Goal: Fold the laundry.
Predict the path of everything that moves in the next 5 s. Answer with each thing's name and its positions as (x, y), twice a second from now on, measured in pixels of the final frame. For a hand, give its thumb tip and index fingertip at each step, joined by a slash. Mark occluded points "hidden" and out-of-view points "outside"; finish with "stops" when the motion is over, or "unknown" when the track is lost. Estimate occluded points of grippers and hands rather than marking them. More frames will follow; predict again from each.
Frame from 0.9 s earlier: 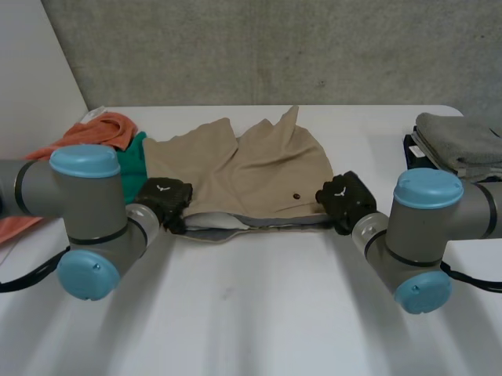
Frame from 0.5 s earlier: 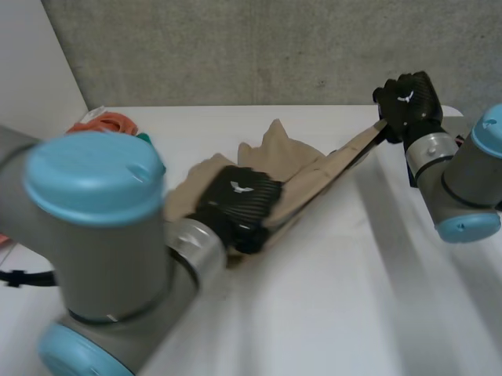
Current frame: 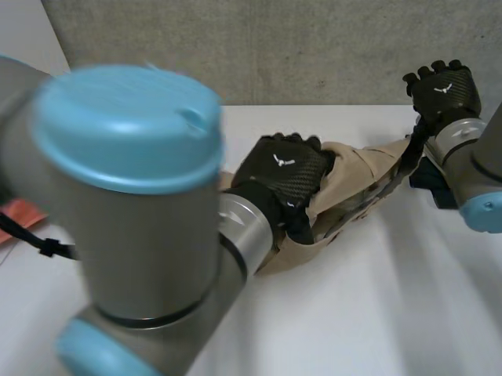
khaki shorts: (302, 202) (309, 227) (314, 246) (314, 240) (314, 237) (311, 228) (309, 217) (308, 213) (267, 154) (238, 164) (234, 199)
left robot hand: (307, 242)/(329, 163) (308, 242)/(320, 157) (293, 247)/(301, 159) (218, 273)/(239, 192) (178, 280)/(204, 218) (186, 248)/(202, 215) (190, 240)/(204, 201) (187, 233)/(202, 191) outside (140, 83)/(129, 8) (145, 143)/(139, 79)
right robot hand: (411, 146)/(409, 85) (411, 154)/(407, 96) (414, 169)/(404, 112) (431, 217)/(397, 147) (416, 284)/(374, 212) (378, 299)/(352, 246) (369, 243)/(349, 202) (366, 217)/(348, 178) outside (340, 96)/(347, 22) (341, 135)/(341, 73)

